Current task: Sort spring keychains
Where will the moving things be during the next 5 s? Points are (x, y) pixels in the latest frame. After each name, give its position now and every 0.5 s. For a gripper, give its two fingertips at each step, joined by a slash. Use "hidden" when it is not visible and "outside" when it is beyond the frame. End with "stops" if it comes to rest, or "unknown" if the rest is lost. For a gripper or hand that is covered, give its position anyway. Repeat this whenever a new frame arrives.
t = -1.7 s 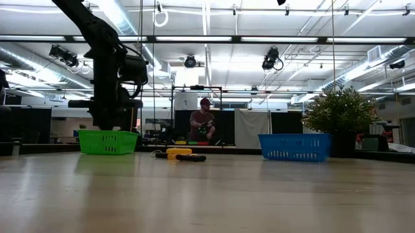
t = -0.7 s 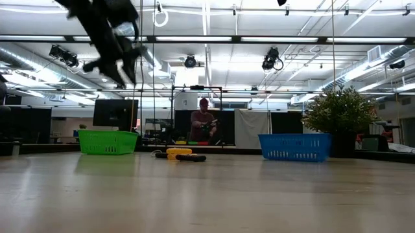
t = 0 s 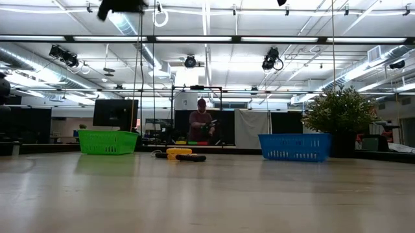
robot's left gripper: (145, 12)/(148, 6) outside outside outside (209, 8)/(209, 7) (196, 40)/(196, 40) (184, 67)/(186, 67) (171, 91)/(181, 88) (161, 118)/(176, 118) (160, 131)/(174, 131) (158, 131)/(172, 130)

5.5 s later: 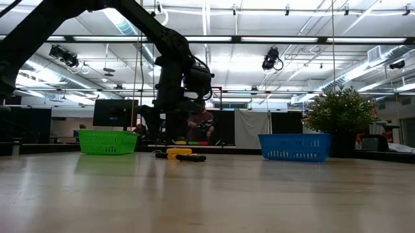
black spring keychain: (165, 155) (165, 155) (164, 155) (163, 155) (164, 143) (165, 122) (167, 89) (163, 46) (131, 38) (120, 51) (122, 75)
robot's left gripper: (154, 143)/(168, 144) (153, 147)/(165, 147) (157, 149)/(169, 148) (147, 158)/(160, 158) (153, 156)/(156, 156) (157, 141)/(159, 141) (162, 84)/(164, 82) (152, 42)/(154, 41) (115, 30)/(117, 29) (112, 55)/(114, 55) (118, 82)/(120, 82)

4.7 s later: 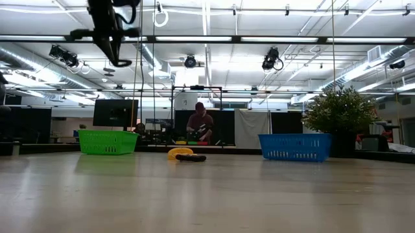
black spring keychain: (121, 63) (123, 84) (123, 107) (115, 133) (112, 143) (110, 150) stops
robot's left gripper: (114, 64)/(117, 64) (116, 91)/(118, 91) (113, 107)/(116, 107) (100, 137)/(103, 137) (96, 147)/(99, 147) (103, 141)/(110, 141) (117, 103)/(131, 99) (132, 12)/(140, 4) outside outside (217, 5)/outside

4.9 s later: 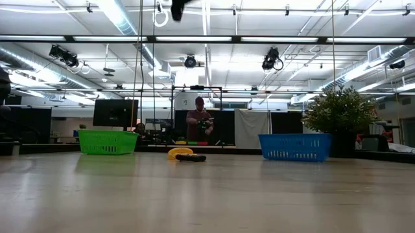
yellow spring keychain: (180, 152) (180, 152) (180, 152) (180, 152) (180, 152) (181, 152) (181, 153) (190, 103) (199, 54) hidden hidden
robot's left gripper: outside (194, 63)/(196, 60) (183, 89)/(183, 85) (179, 130)/(175, 129) (185, 144)/(181, 142) (183, 156)/(181, 155) (182, 153)/(181, 152) (185, 137)/(185, 137) (199, 62)/(199, 61) outside outside

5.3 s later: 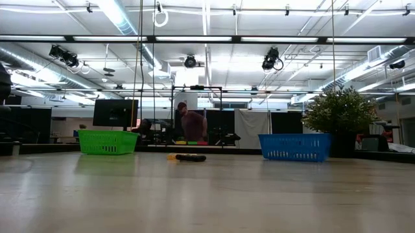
yellow spring keychain: hidden hidden hidden hidden hidden hidden hidden (289, 19) (283, 65) (284, 103) (288, 128)
robot's right gripper: outside outside outside outside outside outside outside (289, 11)/(290, 13) (282, 71)/(283, 72) (284, 113)/(286, 114) (287, 130)/(289, 131)

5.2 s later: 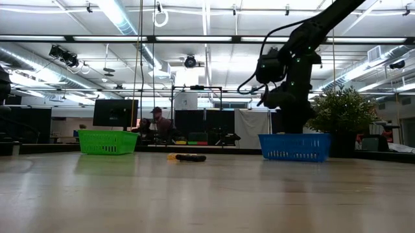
yellow spring keychain: (289, 137) (290, 147) (290, 155) stops
robot's left gripper: outside outside outside outside outside outside (182, 41)/(194, 31) (171, 105)/(184, 98) (169, 144)/(183, 142) (172, 153)/(185, 152) (172, 159)/(184, 159)
robot's right gripper: (287, 139)/(289, 140) (283, 146)/(286, 147) (284, 141)/(290, 142) (277, 69)/(280, 74) outside outside outside outside stops

